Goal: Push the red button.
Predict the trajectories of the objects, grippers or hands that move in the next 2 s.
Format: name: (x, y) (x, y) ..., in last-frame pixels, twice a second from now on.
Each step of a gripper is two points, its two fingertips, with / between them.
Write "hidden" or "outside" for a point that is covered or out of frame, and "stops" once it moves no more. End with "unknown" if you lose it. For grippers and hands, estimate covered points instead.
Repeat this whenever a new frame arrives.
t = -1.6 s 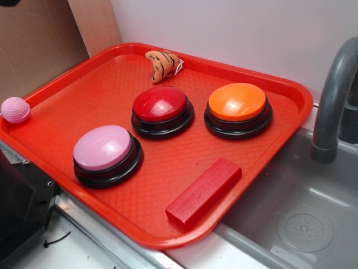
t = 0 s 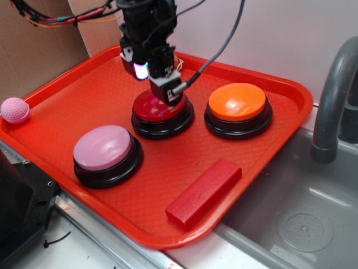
robot's right gripper: (151, 78)/(176, 97) (159, 93)/(182, 111) (147, 77)/(169, 92) (137, 55)/(161, 68) (131, 40)/(156, 54)

